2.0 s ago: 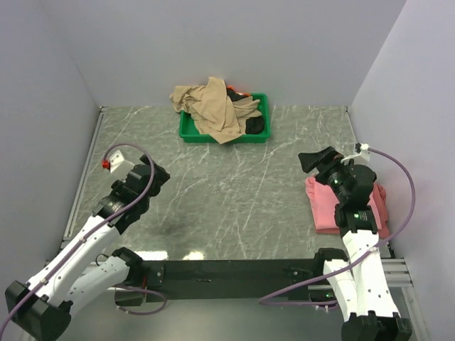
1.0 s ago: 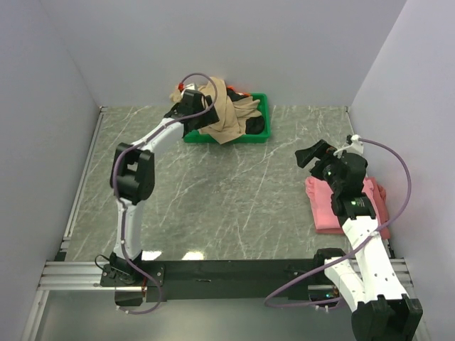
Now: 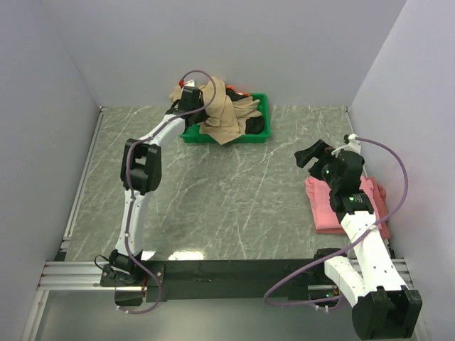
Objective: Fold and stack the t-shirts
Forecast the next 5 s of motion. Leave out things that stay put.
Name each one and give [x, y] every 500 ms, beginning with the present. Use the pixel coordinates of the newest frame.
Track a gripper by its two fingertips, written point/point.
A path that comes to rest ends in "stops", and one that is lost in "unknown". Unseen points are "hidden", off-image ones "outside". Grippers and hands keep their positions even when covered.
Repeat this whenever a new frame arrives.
tan t-shirt: [218, 109] [204, 94] [219, 155] [245, 212] [234, 213] [231, 213] [233, 195] [233, 195] [233, 195] [232, 194] [235, 180]
robot's left gripper: [206, 116]/[206, 116] [194, 64]/[194, 64] [216, 84]/[216, 84] [204, 129]/[209, 128] [142, 202]/[159, 184] [171, 217]/[189, 203] [176, 218]/[193, 205] [180, 212]/[190, 205] [190, 206]/[190, 206] [183, 202]/[183, 202] [166, 150]/[166, 150]
robot's right gripper: [296, 153]/[313, 162] [296, 155]/[312, 163] [297, 160]/[313, 167] [299, 166]/[317, 175] [256, 206]/[277, 209] [250, 237]/[271, 239] [257, 192]/[277, 197] [265, 211]/[286, 215] [262, 235]/[279, 237] [272, 232]/[272, 232] [306, 157]/[306, 157]

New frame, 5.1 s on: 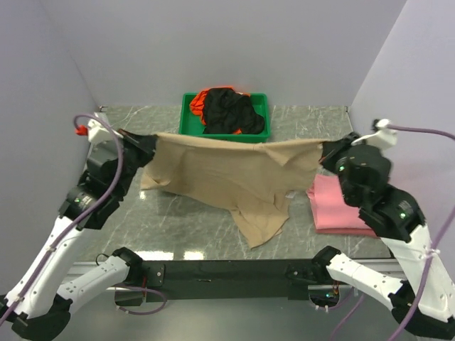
tan t-shirt: [236, 175] [232, 154] [239, 151] [245, 203] [242, 236] [243, 236] [240, 228] [236, 214] [235, 213] [234, 205] [233, 196]
robot's left gripper: [155, 135]/[155, 135] [143, 94]/[143, 94] [98, 128]/[98, 128] [139, 111]/[144, 107] [137, 165]/[155, 147] [172, 186]/[192, 174] [182, 201]/[201, 190] [182, 186]/[200, 173] [176, 185]/[195, 173] [178, 208]/[198, 197] [177, 192]/[195, 179]
robot's right gripper: [324, 141]/[324, 141] [345, 81]/[345, 81] [450, 127]/[450, 127] [371, 97]/[371, 97] [291, 142]/[311, 148] [275, 182]/[295, 188] [265, 185]/[283, 189] [267, 164]/[285, 168] [270, 167]/[289, 170] [274, 216]/[293, 219] [274, 182]/[291, 186]

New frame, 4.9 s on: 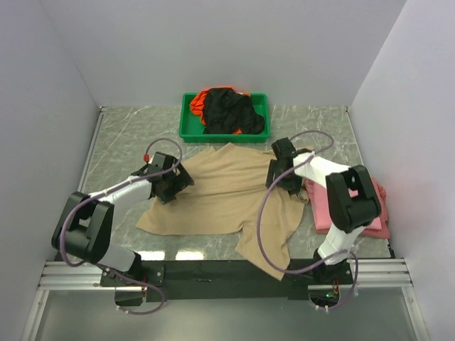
tan t-shirt: [233, 198] [233, 190] [235, 187] [235, 187] [235, 187] [235, 186] [235, 186] [236, 184] [236, 172] [234, 168] [217, 217]
robot's left gripper: [175, 197]/[193, 184] [176, 185]/[195, 173] [139, 227]/[155, 207] [142, 224]/[150, 212] [149, 216]/[149, 216] [145, 210]/[145, 210] [144, 211]/[144, 211] [143, 205]/[143, 205] [129, 168]/[129, 168] [54, 138]/[54, 138] [35, 138]/[35, 138]
robot's right gripper: [271, 190]/[289, 193] [274, 168]/[292, 172] [277, 173]/[297, 180] [280, 183]/[299, 191] [285, 202]/[305, 210] [275, 243]/[294, 247] [276, 249]/[289, 251] [281, 238]/[281, 238] [298, 177]/[298, 177] [409, 137]/[409, 137] [414, 125]/[414, 125]

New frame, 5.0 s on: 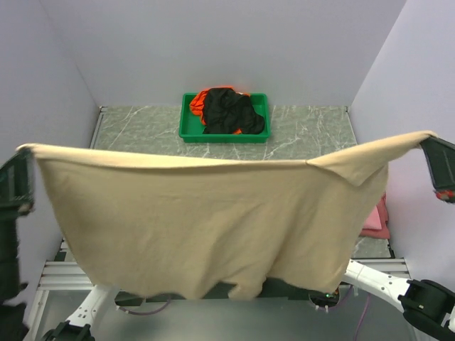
tan t-shirt: [217, 217] [224, 212] [216, 208] [215, 210] [215, 221] [215, 223] [215, 224] [216, 222] [219, 212] [219, 205] [219, 203]
robot's left gripper: [28, 142]/[28, 142] [124, 147]/[124, 147] [135, 156]/[135, 156] [133, 158]/[133, 158] [129, 181]/[129, 181] [123, 202]/[128, 193] [121, 202]/[132, 179] [134, 201]/[148, 182] [135, 186]/[150, 168] [135, 179]/[150, 162] [129, 194]/[143, 173]
robot's right gripper: [419, 127]/[419, 127] [307, 119]/[307, 119] [274, 136]/[274, 136] [278, 149]/[278, 149] [282, 186]/[282, 186] [284, 213]/[285, 214] [274, 198]/[290, 203] [270, 188]/[285, 192] [273, 173]/[287, 176] [276, 160]/[290, 162] [246, 189]/[258, 188]

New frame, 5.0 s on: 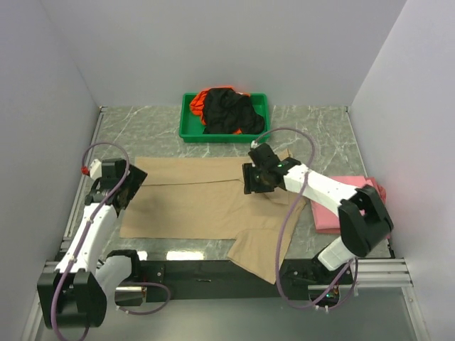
robot's right gripper: [245, 192]/[258, 191] [245, 192]/[257, 192] [250, 182]/[262, 182] [252, 185]/[262, 186] [256, 188]/[257, 188] [258, 188]/[260, 188] [259, 190]/[260, 190] [261, 190]/[261, 190] [254, 196]/[254, 196] [248, 204]/[251, 204] [254, 177]/[273, 180]

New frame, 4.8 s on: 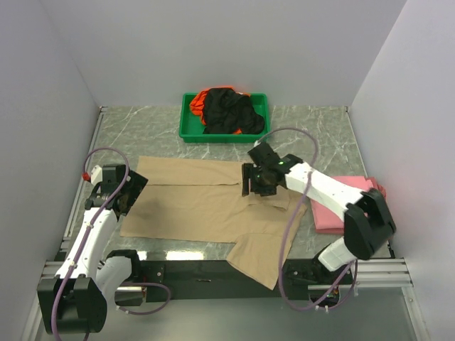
tan t-shirt: [219, 206] [219, 206] [221, 201] [222, 195] [222, 193] [222, 193] [222, 193] [222, 193] [221, 192] stops
robot's left gripper: [131, 203]/[144, 182] [144, 174]/[158, 156] [145, 175]/[160, 158] [143, 168]/[158, 151] [127, 201]/[140, 180] [129, 237]/[135, 215] [131, 227]/[132, 224] [131, 220]/[131, 220] [130, 217]/[130, 217] [131, 217]/[131, 217] [131, 212]/[131, 212]
robot's right gripper: [244, 194]/[260, 194] [265, 162]/[283, 168] [270, 155]/[287, 160] [272, 147]/[289, 151] [279, 154]/[298, 161] [271, 171]/[290, 177] [270, 178]/[289, 183] [253, 230]/[271, 225] [253, 269]/[266, 259] [262, 261]/[262, 261] [268, 226]/[268, 226]

